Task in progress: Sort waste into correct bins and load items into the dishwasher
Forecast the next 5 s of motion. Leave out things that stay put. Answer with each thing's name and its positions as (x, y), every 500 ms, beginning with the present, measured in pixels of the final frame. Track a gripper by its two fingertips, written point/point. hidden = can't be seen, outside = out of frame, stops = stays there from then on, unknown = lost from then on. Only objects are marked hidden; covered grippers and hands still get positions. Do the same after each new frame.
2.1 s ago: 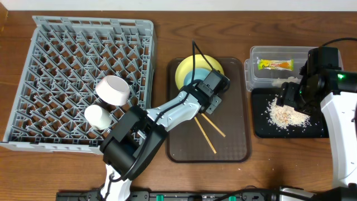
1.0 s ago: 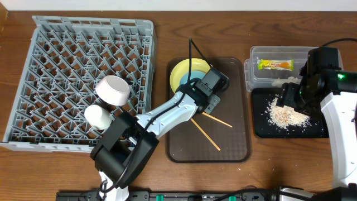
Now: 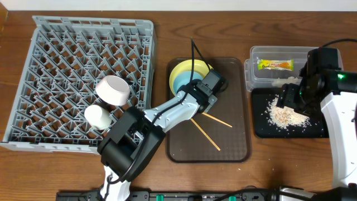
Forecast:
light blue bowl: (188, 85) (179, 72) (154, 58) (129, 51) (126, 54) (118, 56) (117, 54) (126, 52) (122, 53) (118, 54) (118, 54)
robot's left gripper: (209, 89)/(210, 90) (208, 83)/(209, 84) (170, 50)/(171, 50) (137, 40)/(137, 40) (131, 42)/(131, 42) (119, 41)/(119, 41) (117, 36)/(117, 36) (130, 35)/(130, 35) (118, 37)/(119, 35) (92, 45)/(96, 35) (105, 38)/(110, 31)

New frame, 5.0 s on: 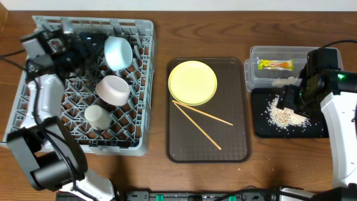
light blue bowl: (118, 54) (121, 61) stops
yellow plate: (192, 83) (192, 83) (192, 83) (192, 83) (192, 83) (192, 83) (192, 83) (194, 82) (199, 81) (204, 79) (204, 79)
wooden chopstick: (197, 126) (197, 126) (197, 126) (197, 126) (197, 126) (197, 126) (197, 126) (194, 126) (185, 124) (177, 123) (178, 125)
wooden chopstick: (202, 113) (202, 113) (202, 113) (202, 113) (202, 113) (202, 113) (202, 113) (201, 115) (197, 120) (192, 126) (192, 126)
robot's left gripper: (105, 38)/(110, 31) (124, 46)/(134, 40) (101, 46)/(115, 39) (88, 51)/(105, 40) (141, 94)/(165, 86) (190, 108)/(216, 108) (192, 125)/(216, 121) (197, 127)/(205, 126) (196, 124)/(197, 124) (182, 104)/(183, 104) (156, 94)/(165, 95)

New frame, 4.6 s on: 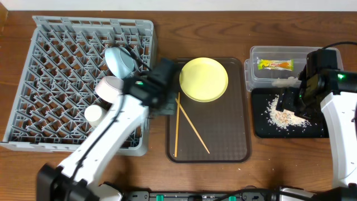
yellow plate: (204, 79) (204, 79) (204, 79) (204, 79) (204, 79) (218, 81) stops
wooden chopstick: (177, 124) (178, 125) (179, 126) (180, 126) (181, 126) (178, 126) (151, 99) (141, 88) (143, 88) stops
robot's left gripper: (170, 100)/(171, 100) (163, 95)/(173, 97) (180, 116)/(191, 120) (180, 122)/(191, 125) (186, 124)/(191, 126) (186, 125)/(187, 125) (158, 88)/(159, 88) (139, 79)/(141, 80) (145, 80)/(160, 80) (181, 95)/(197, 93) (190, 112)/(204, 110)

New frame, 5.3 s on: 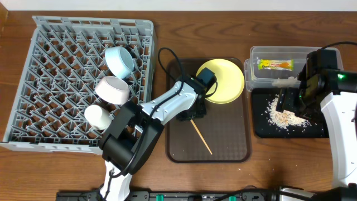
yellow plate: (220, 81) (220, 81) (220, 81) (220, 81) (220, 81) (220, 81) (219, 82) (216, 88) (194, 97) (192, 98) (183, 94)
wooden chopstick: (195, 126) (186, 124) (157, 99) (141, 95) (137, 106) stops
robot's left gripper: (193, 113)/(202, 112) (193, 110)/(195, 110) (162, 74)/(163, 74) (147, 71)/(148, 71) (142, 70)/(154, 72) (200, 65)/(215, 75) (226, 85)/(237, 99) (219, 107)/(223, 113) (212, 113)/(217, 118) (214, 113)/(216, 115) (202, 109)/(203, 110)

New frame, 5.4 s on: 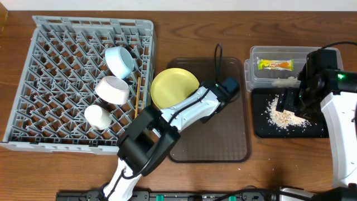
yellow plate: (175, 90) (180, 82) (168, 64) (156, 55) (152, 64) (147, 63) (144, 62) stops
robot's left gripper: (199, 104)/(200, 105) (204, 91)/(205, 92) (191, 71)/(192, 71) (177, 57)/(178, 58) (178, 55)/(179, 56) (164, 51)/(165, 51) (126, 44)/(139, 44) (115, 54)/(138, 54) (115, 93)/(140, 92) (99, 113)/(132, 117) (94, 119)/(128, 123)
robot's right gripper: (279, 107)/(302, 115) (279, 107)/(302, 115) (279, 108)/(302, 115) (279, 108)/(302, 115) (279, 108)/(302, 116) (279, 108)/(302, 116) (279, 108)/(302, 116) (258, 76)/(283, 79) (257, 87)/(287, 89) (266, 109)/(298, 110) (267, 132)/(299, 134)

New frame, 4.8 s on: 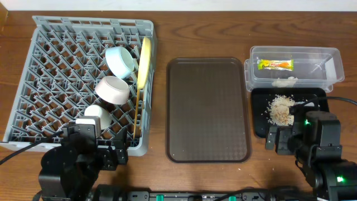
robot's left gripper: (94, 119)/(128, 123) (94, 119)/(129, 123) (94, 119)/(129, 123) (94, 119)/(129, 123) (94, 119)/(129, 123) (94, 119)/(129, 123) (88, 121)/(123, 124) (98, 110)/(129, 113) stops
robot's right gripper: (267, 129)/(299, 130) (268, 128)/(301, 130) (268, 112)/(301, 111) (261, 115)/(292, 112) stops

